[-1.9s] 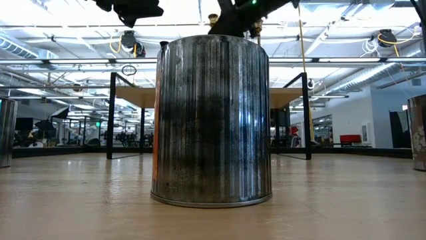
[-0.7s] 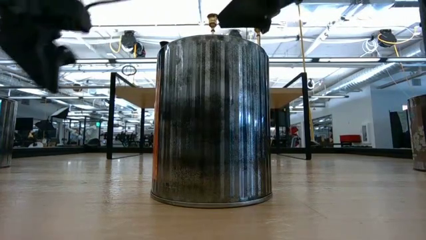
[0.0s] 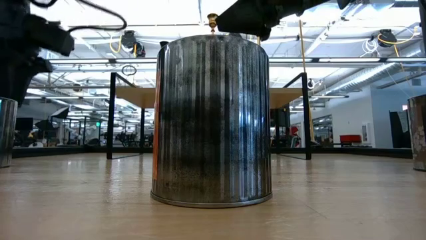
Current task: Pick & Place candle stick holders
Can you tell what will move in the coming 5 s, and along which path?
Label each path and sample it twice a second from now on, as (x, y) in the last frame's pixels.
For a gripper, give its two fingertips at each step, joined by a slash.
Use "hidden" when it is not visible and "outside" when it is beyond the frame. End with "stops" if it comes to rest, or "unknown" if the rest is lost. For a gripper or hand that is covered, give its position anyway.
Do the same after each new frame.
silver ribbed candle holder: (4, 133) (5, 130) (18, 106) (69, 45) (122, 36) (154, 45) (151, 68) stops
robot's left gripper: (12, 109)/outside outside (21, 105)/(20, 105) (83, 35)/(83, 35) (138, 14)/(138, 14) (151, 48)/(151, 48) (147, 63)/(147, 63) (143, 65)/(143, 65) (142, 68)/(142, 68) (144, 68)/(145, 68) (148, 68)/(149, 67)

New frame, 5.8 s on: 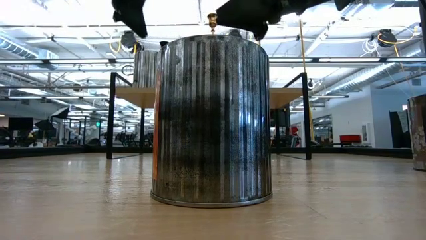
silver ribbed candle holder with orange label: (212, 121) (212, 121) (212, 121) (212, 121) (212, 121) (223, 108) (243, 85) (262, 62) (270, 56) (269, 60) (271, 67)
robot's left gripper: (143, 37)/(144, 35) outside (131, 1)/outside (132, 23)/(131, 19) stops
robot's right gripper: (218, 14)/(218, 22) outside/(213, 19) (217, 43)/(214, 68) (231, 73)/(224, 96) (222, 60)/(221, 91) (226, 67)/(226, 93) (237, 101)/(237, 108) (251, 92)/(251, 93) (261, 20)/(261, 20) (270, 49)/(270, 49) (274, 64)/(274, 64)

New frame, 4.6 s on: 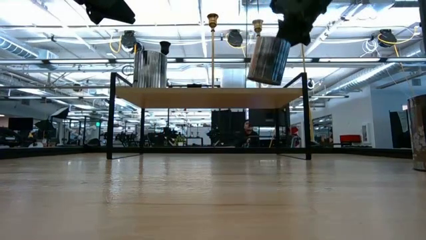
silver ribbed candle holder with orange label: (269, 61) (271, 68) stops
tarnished silver ribbed candle holder: (422, 133) (422, 133) (422, 133) (422, 133) (422, 133) (422, 133) (422, 133) hidden (353, 44) (324, 47) (276, 53)
robot's right gripper: (270, 53)/(270, 53) (272, 65)/(272, 65) (271, 66)/(272, 66) (262, 59)/(264, 60) (264, 34)/(265, 37) (334, 16)/(330, 26) outside outside outside (295, 41)/(295, 41) (218, 22)/(218, 22)

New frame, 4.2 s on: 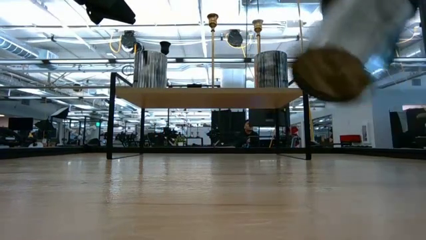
tarnished silver ribbed candle holder: (353, 44) (305, 49) (256, 55) (218, 60) (219, 64) (220, 63) (224, 51) (228, 54) (230, 57) (224, 64) (224, 67)
robot's left gripper: (135, 22)/(134, 18) (135, 22)/(134, 18) (135, 22)/(134, 18) (135, 22)/(134, 18) (134, 22)/(134, 18) (134, 22)/(134, 18) (135, 22)/(134, 18) (158, 17)/(158, 14) (206, 34)/(210, 32) (206, 57)/(210, 56) (207, 61)/(211, 60)
robot's right gripper: (357, 58)/(357, 58) (262, 25)/(262, 25) (216, 32)/(216, 32) (233, 55)/(233, 55) (236, 66)/(236, 66) (228, 63)/(228, 63) (236, 47)/(236, 47) (240, 49)/(240, 49) (241, 54)/(241, 54) (235, 61)/(235, 61) (230, 59)/(231, 60)

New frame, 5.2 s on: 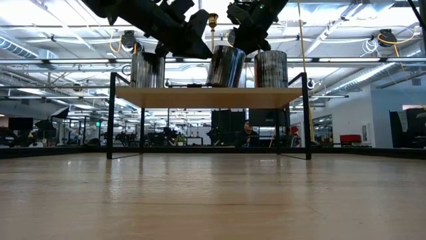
silver ribbed candle holder with orange label: (272, 71) (272, 71) (272, 71) (272, 71) (272, 71) (271, 71) (270, 71) (266, 73) stops
tarnished silver ribbed candle holder: (226, 67) (228, 68) (231, 68) (233, 69) (232, 69) (230, 69) (228, 70) (223, 71) (218, 72) stops
robot's left gripper: (207, 61)/(211, 60) (207, 62)/(211, 61) (207, 61)/(211, 61) (199, 23)/(202, 21) outside outside outside outside outside outside outside
robot's right gripper: (230, 60)/(231, 60) (228, 58)/(230, 60) (223, 55)/(225, 56) (239, 22)/(239, 27) (244, 56)/(250, 58) (235, 58)/(243, 61) (236, 60)/(246, 63) (231, 61)/(239, 65) (219, 43)/(225, 49) (223, 26)/(228, 32) (230, 5)/(232, 11)

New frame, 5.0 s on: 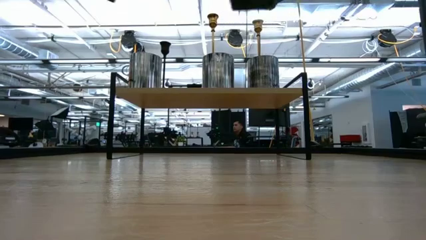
robot's left gripper: outside outside (99, 0)/outside (88, 20)/(88, 20) (81, 17)/(80, 17) (86, 28)/(84, 27) (88, 37)/(86, 36) (87, 41)/(85, 40) stops
robot's right gripper: (230, 5)/(232, 11) outside (310, 12)/(310, 12) (321, 31)/(321, 31) (332, 33)/(332, 33) (337, 41)/(337, 41) (330, 54)/(330, 54) stops

